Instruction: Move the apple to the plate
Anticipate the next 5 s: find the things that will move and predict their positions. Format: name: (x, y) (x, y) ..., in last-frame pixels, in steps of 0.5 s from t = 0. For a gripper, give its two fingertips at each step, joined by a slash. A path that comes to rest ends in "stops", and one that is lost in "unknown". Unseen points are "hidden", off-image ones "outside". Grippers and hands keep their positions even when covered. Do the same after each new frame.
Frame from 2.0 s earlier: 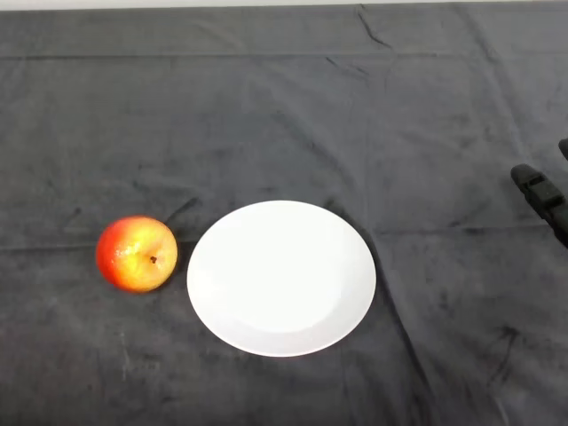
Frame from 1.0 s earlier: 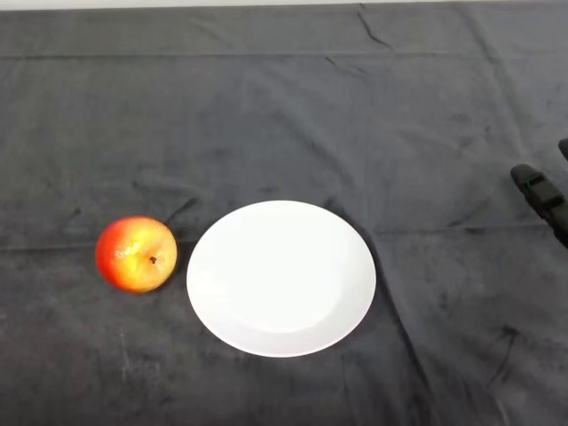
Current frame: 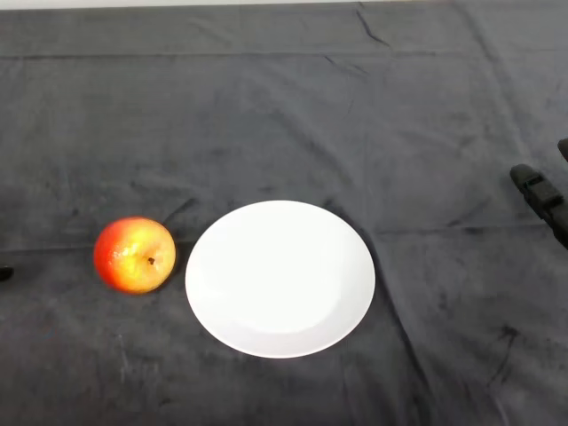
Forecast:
red and yellow apple: (137, 254) (137, 254) (137, 254) (143, 247) (146, 229) (154, 217) (182, 150) (246, 197) (307, 242) (311, 275) (312, 272)
left gripper: (12, 272)/(0, 138) (77, 298)/(0, 153) (117, 308)/(56, 149) (171, 304)/(115, 147) (184, 268)/(167, 174) (191, 255)/(181, 174) (220, 195)/(215, 97) (279, 241)/(281, 148) (334, 291)/(352, 200) (333, 325)/(358, 238) (329, 324)/(347, 197)

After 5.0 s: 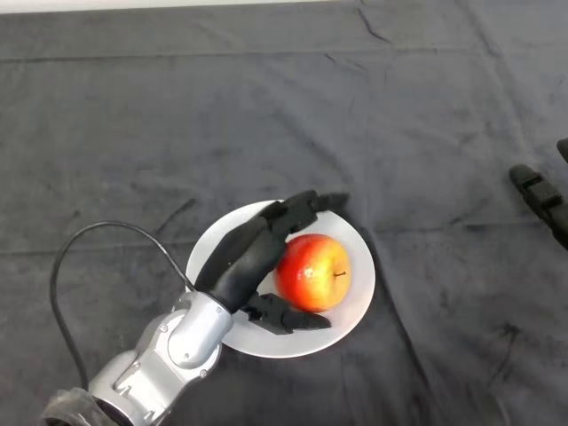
red and yellow apple: (312, 272) (291, 264) (257, 250) (266, 256) (260, 255) (273, 258) stops
left gripper: (329, 324)/(347, 197) (300, 320)/(298, 142) (238, 252)/(186, 59) (118, 175)/(0, 18) outside outside outside outside outside outside outside

